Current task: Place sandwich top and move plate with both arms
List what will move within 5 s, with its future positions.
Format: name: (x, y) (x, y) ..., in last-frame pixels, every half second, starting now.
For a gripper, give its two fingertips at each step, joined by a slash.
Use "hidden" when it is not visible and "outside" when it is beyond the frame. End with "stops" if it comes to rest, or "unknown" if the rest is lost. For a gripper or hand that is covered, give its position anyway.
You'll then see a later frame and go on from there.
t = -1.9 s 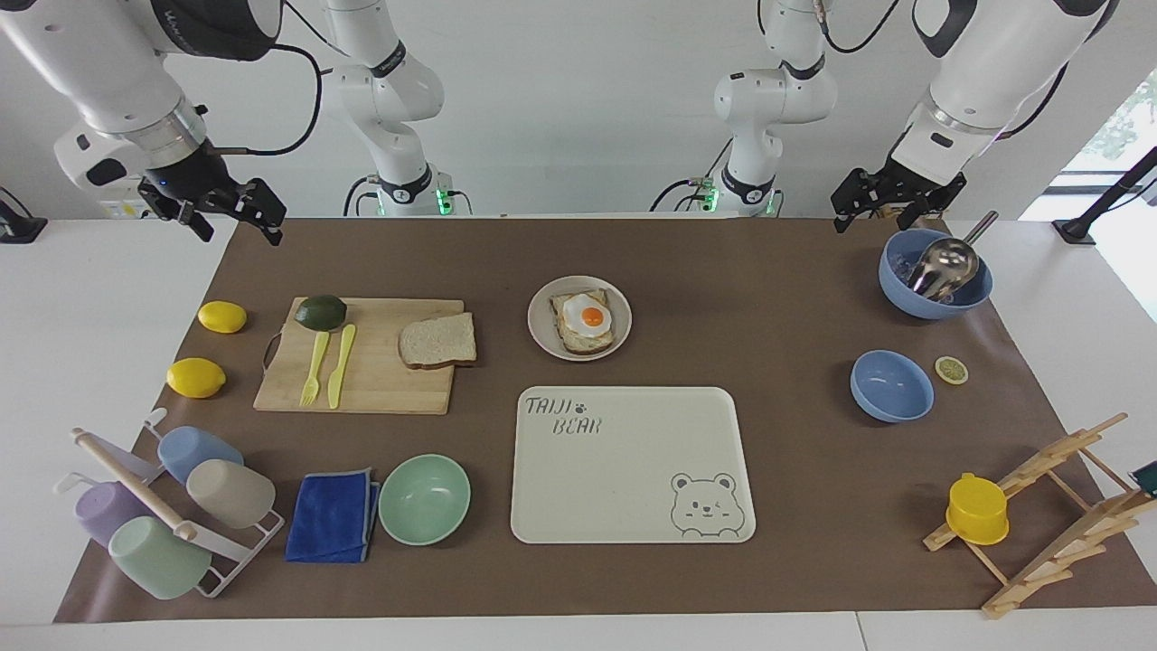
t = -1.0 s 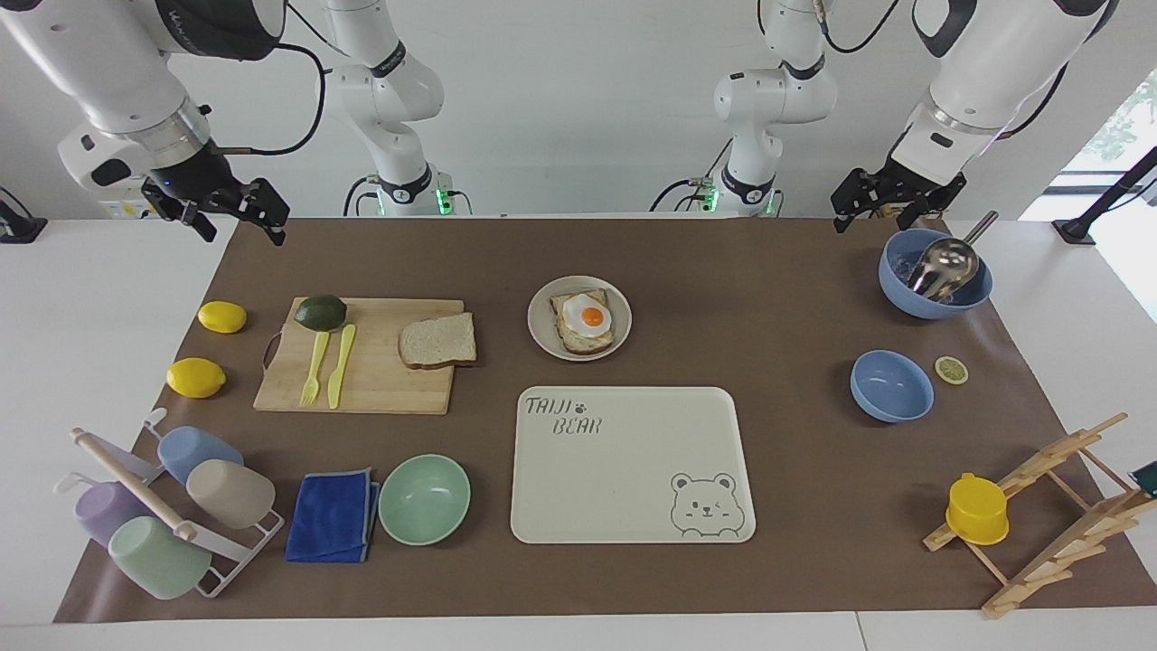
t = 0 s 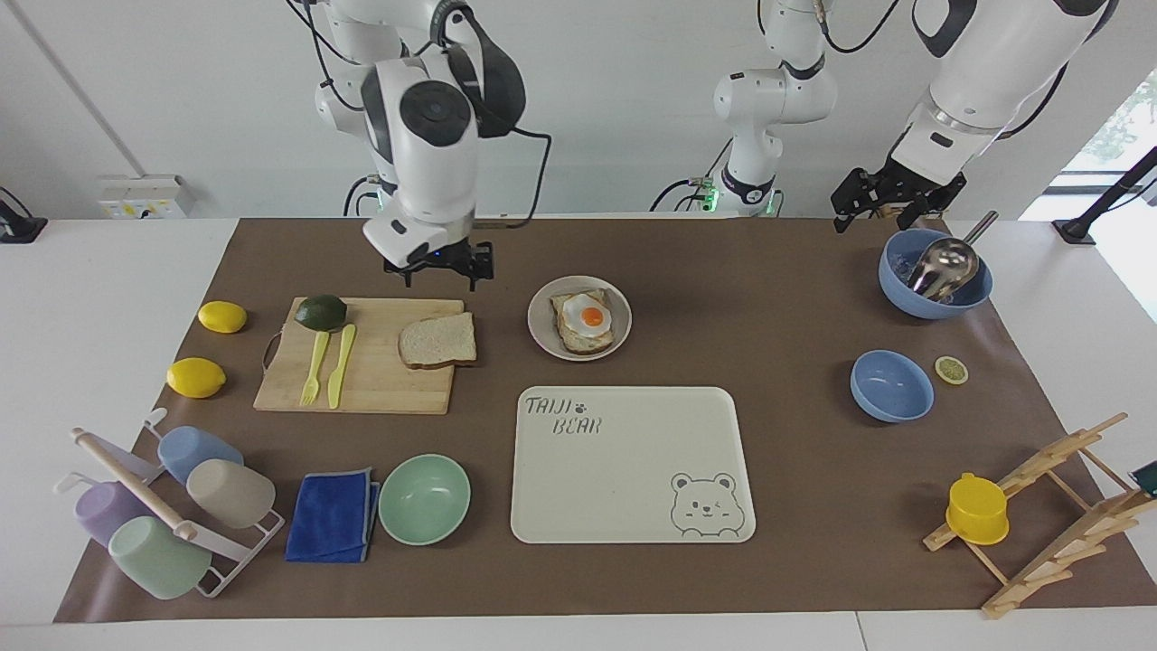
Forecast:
plain bread slice: (437, 340) (437, 340) (437, 340) (437, 340) (437, 340) (439, 341) (521, 314) (562, 304) (572, 310) stops
robot's left gripper: (843, 227)/(902, 224) (843, 227)/(902, 224) (843, 227)/(902, 224) (843, 227)/(902, 224) (843, 228)/(902, 224) (843, 228)/(902, 224) (844, 228)/(902, 225) (844, 233)/(902, 230) (847, 243)/(905, 239) (849, 249)/(905, 245) (799, 280)/(851, 276)
robot's right gripper: (412, 283)/(470, 287) (453, 310)/(500, 317) (452, 319)/(495, 325) (445, 324)/(484, 328) (446, 327)/(472, 330) (455, 325)/(461, 326) (525, 289)/(530, 289) (566, 280)/(571, 280) (575, 290)/(580, 290) (580, 290)/(620, 286) (458, 269)/(516, 277)

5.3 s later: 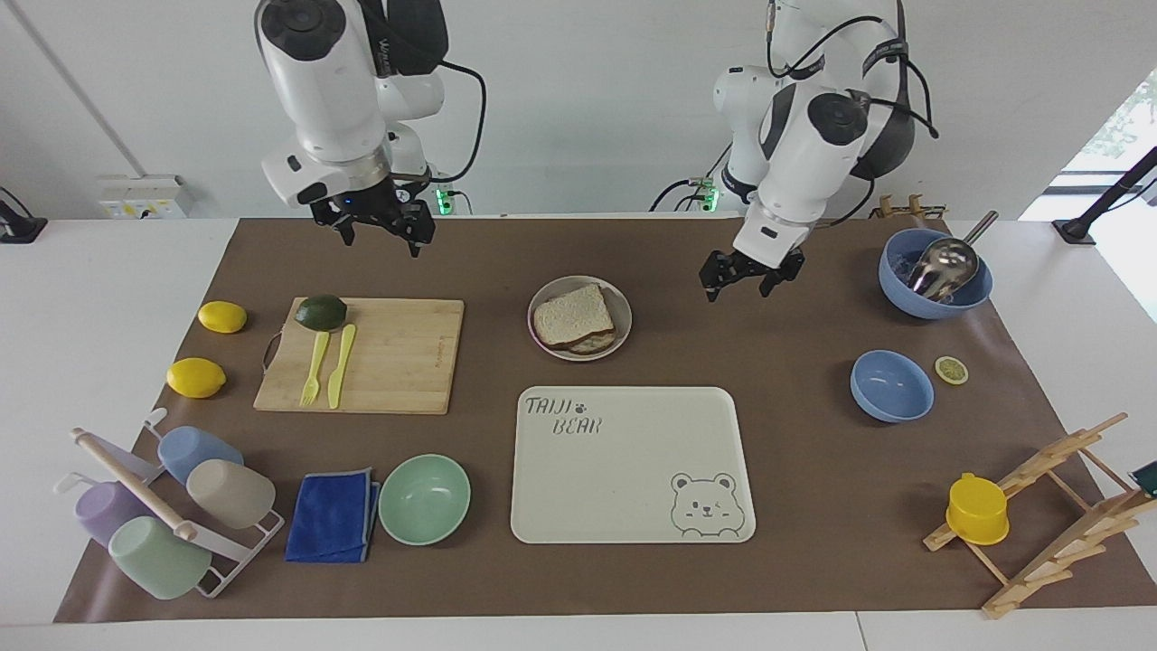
plain bread slice: (573, 316) (573, 316) (573, 316) (573, 316) (574, 316) (577, 316) (583, 323) (603, 347) (629, 404) (628, 445) (626, 463)
round beige plate: (580, 318) (580, 318) (580, 318) (580, 318) (581, 318) (584, 318) (591, 324) (612, 345) (636, 400) (636, 442) (634, 461)
toast with fried egg: (582, 320) (582, 320) (582, 320) (582, 320) (583, 321) (586, 322) (592, 328) (613, 350) (638, 407) (638, 448) (636, 467)
robot's left gripper: (709, 298)/(757, 293) (638, 311)/(679, 309) (614, 305)/(650, 305) (617, 307)/(644, 305) (618, 315)/(637, 314) (623, 314)/(627, 314) (624, 314)/(627, 314) (660, 328)/(662, 328) (688, 384)/(690, 384) (692, 443)/(694, 442) (687, 445)/(689, 444)
robot's right gripper: (351, 240)/(412, 251) (286, 227)/(349, 235) (267, 233)/(328, 242) (249, 235)/(311, 241) (227, 233)/(291, 236) stops

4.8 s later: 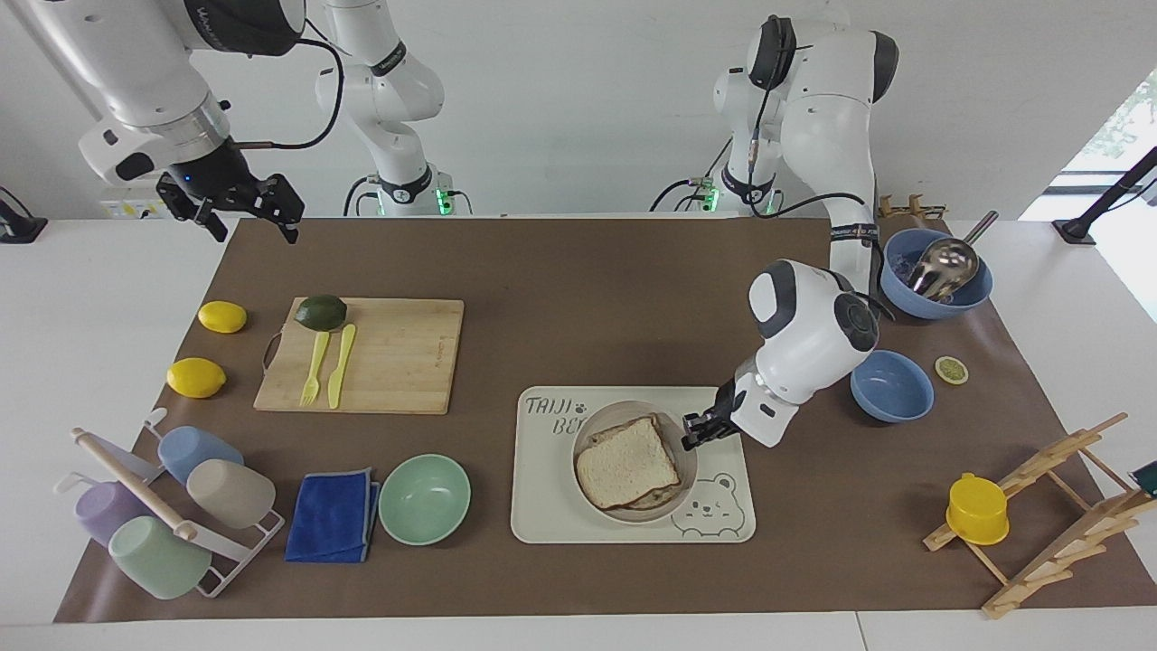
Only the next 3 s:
robot's left gripper: (687, 446)/(690, 445) (685, 445)/(690, 445) (678, 439)/(717, 436) (785, 373)/(832, 370) (852, 272)/(910, 266) (835, 232)/(893, 228) (838, 236)/(895, 232)

